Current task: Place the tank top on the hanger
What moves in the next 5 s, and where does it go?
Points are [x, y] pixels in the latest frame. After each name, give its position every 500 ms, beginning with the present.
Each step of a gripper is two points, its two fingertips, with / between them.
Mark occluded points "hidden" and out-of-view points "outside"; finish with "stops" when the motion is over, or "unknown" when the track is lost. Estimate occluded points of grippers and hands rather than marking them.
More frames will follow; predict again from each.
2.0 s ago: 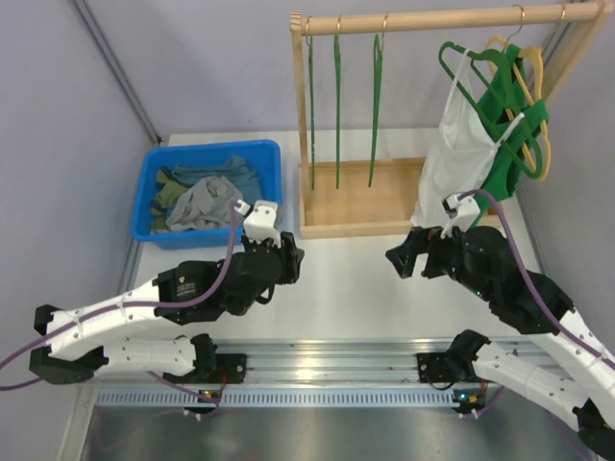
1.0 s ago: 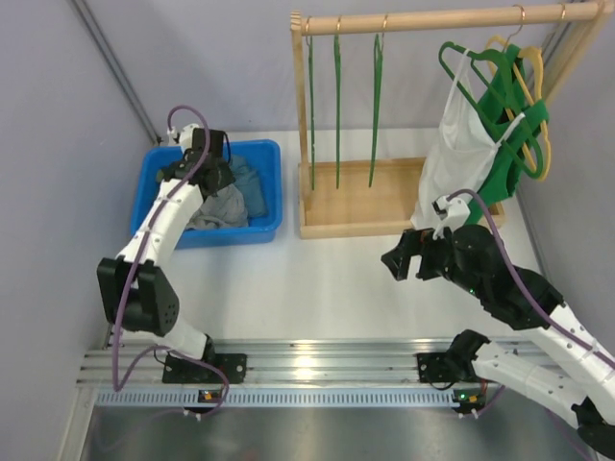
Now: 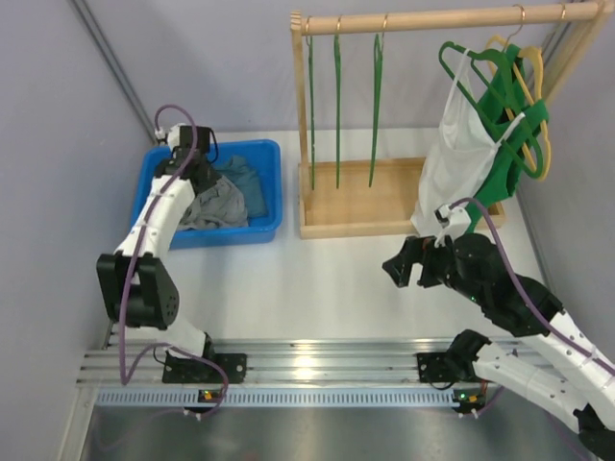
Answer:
gray tank top: [213, 205] [206, 196] [197, 183] [212, 178] [256, 243] [262, 250] [268, 251] [270, 251] [271, 251] [281, 254] [281, 254]
robot's left gripper: [205, 184]/[205, 184] [183, 136]/[183, 136] [161, 80]/[161, 80] [172, 68]/[172, 68] [257, 216]/[257, 216] [334, 285]/[334, 285] [357, 270]/[357, 270] [362, 270]/[362, 270] [364, 266]/[367, 266] [341, 256]/[349, 258] [322, 300]/[334, 304]
robot's right gripper: [384, 264]/[416, 258] [377, 257]/[410, 249] [374, 250]/[406, 242] [374, 250]/[406, 241] [366, 259]/[396, 250] [362, 277]/[386, 269] [353, 293]/[371, 284] [348, 279]/[365, 273] [358, 270]/[358, 270] [371, 264]/[372, 264] [373, 264]/[374, 264]

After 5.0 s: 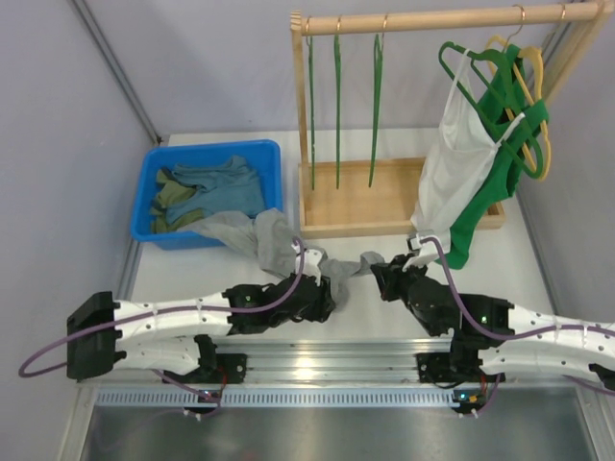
gray tank top: [281, 254] [280, 251] [279, 250] [294, 240] [328, 221] [362, 204] [383, 204] [381, 203] [367, 205] [351, 254] [348, 287]
robot's left gripper: [322, 300]/[334, 304] [331, 301]/[343, 306] [338, 304]/[346, 307] [342, 286]/[342, 286] [316, 209]/[316, 209] [286, 127]/[286, 127] [270, 96]/[270, 96] [263, 92]/[263, 92] [257, 96]/[257, 96] [297, 209]/[297, 209] [301, 247]/[301, 247]
robot's right gripper: [374, 264]/[374, 264] [375, 266]/[376, 265] [375, 267]/[375, 266] [388, 254]/[389, 254] [430, 206]/[430, 206] [499, 145]/[499, 145] [525, 109]/[525, 109] [530, 99]/[530, 99] [499, 108]/[499, 108] [434, 208]/[434, 208] [394, 267]/[395, 267]

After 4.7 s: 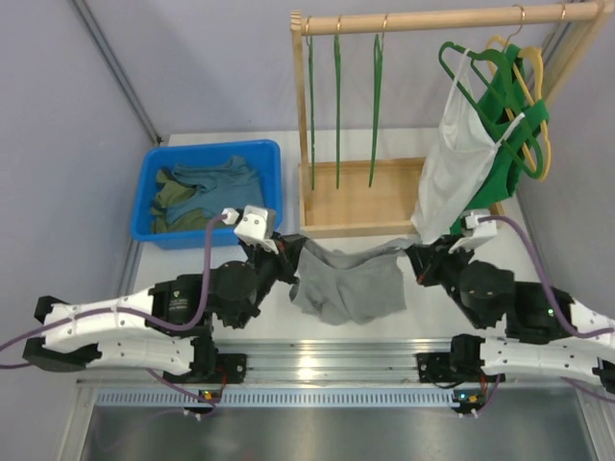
green plastic hanger: [376, 99] [376, 99] [376, 99] [376, 99] [376, 99] [376, 99] [376, 99] [377, 99] [378, 99] [381, 98] [390, 100]
robot's left gripper: [303, 235]/[303, 235] [303, 258]/[303, 258] [307, 271]/[308, 271] [301, 272]/[312, 272] [297, 269]/[309, 269] [293, 268]/[306, 268] [291, 266]/[303, 266] [289, 266]/[301, 266] stops
robot's right gripper: [407, 245]/[407, 245] [395, 271]/[395, 271] [373, 278]/[375, 278] [372, 276]/[388, 276] [390, 233]/[411, 232] [394, 111]/[421, 112] [370, 97]/[394, 95] [372, 106]/[387, 103] [375, 110]/[384, 108] [382, 108]/[382, 108] [394, 99]/[395, 99]

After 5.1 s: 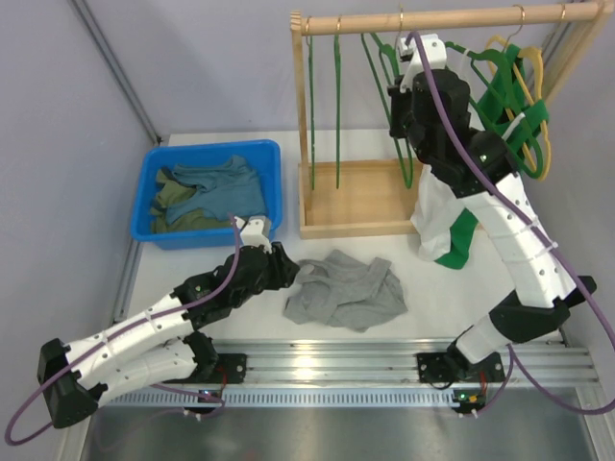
green plastic hanger: [393, 101] [414, 146] [414, 230] [404, 257] [401, 259] [393, 265] [389, 279] [379, 283] [372, 282] [366, 278] [353, 281]
robot's left gripper: [285, 267]/[297, 267] [283, 270]/[296, 269] [284, 267]/[293, 266] [293, 265]/[300, 264] [290, 268]/[298, 268] [295, 265]/[295, 265] [297, 254]/[297, 254] [295, 251]/[295, 251] [303, 241]/[303, 241] [309, 248]/[309, 248] [303, 244]/[303, 244]
robot's right gripper: [396, 105]/[397, 105] [421, 154]/[422, 154] [426, 239]/[427, 239] [415, 261]/[416, 261] [412, 263]/[413, 263] [405, 269]/[405, 268] [402, 283]/[403, 282] [393, 287]/[394, 286] [386, 286]/[386, 285] [381, 282]/[382, 281] [371, 288]/[371, 287]

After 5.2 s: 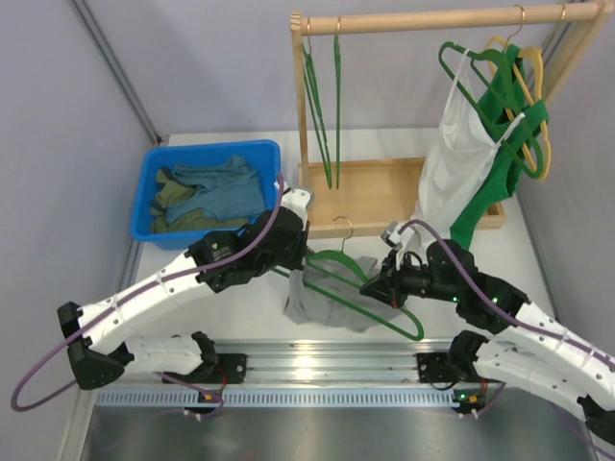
green plastic hanger: [346, 283] [341, 282] [338, 280] [335, 279] [333, 279] [331, 280] [326, 284] [319, 294] [316, 298] [315, 297] [310, 287]
robot's left gripper: [305, 249]/[305, 249] [299, 250]/[299, 250] [290, 243]/[293, 244] [297, 246]/[309, 250] [325, 238]/[337, 244] [330, 241]/[332, 241] [326, 249]/[326, 249] [320, 257]/[320, 257] [319, 261]/[319, 261] [318, 260]/[318, 260] [309, 251]/[309, 251]
robot's right gripper: [361, 289]/[361, 289] [359, 280]/[360, 280] [353, 286]/[354, 285] [350, 284]/[350, 284] [347, 283]/[347, 283] [345, 284]/[346, 283] [350, 282]/[367, 270] [366, 258]/[382, 256] [350, 259]/[364, 260] [345, 260]/[358, 261] [357, 265]/[357, 265]

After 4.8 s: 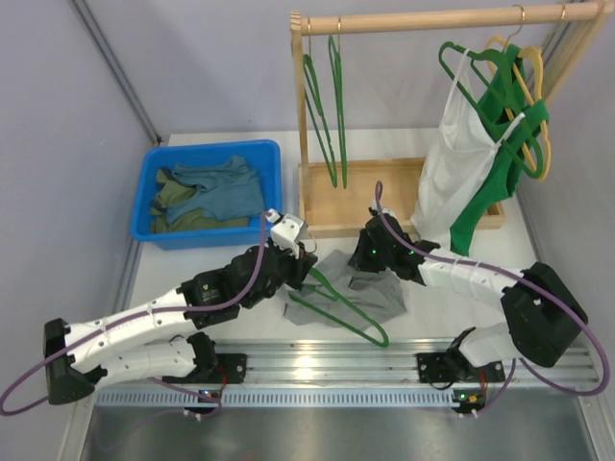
green plastic hanger: [314, 295] [304, 276] [287, 262] [278, 263] [274, 266] [271, 266] [269, 265] [271, 265] [277, 264] [285, 257] [295, 250]
robot's left gripper: [315, 257]/[315, 257] [295, 241]/[295, 241] [274, 230]/[274, 230] [264, 231]/[264, 231] [260, 235]/[260, 235] [258, 235]/[258, 235] [255, 235]/[255, 235] [256, 235]/[256, 235] [265, 238]/[265, 238] [271, 226]/[271, 226] [288, 221]/[288, 221]
robot's right gripper: [350, 263]/[352, 263] [365, 254]/[365, 254] [378, 262]/[379, 262] [384, 263]/[384, 263] [386, 253]/[386, 253] [392, 252]/[392, 253] [393, 251]/[393, 251] [395, 241]/[395, 241] [385, 229]/[385, 229] [378, 234]/[378, 234] [363, 234]/[363, 234]

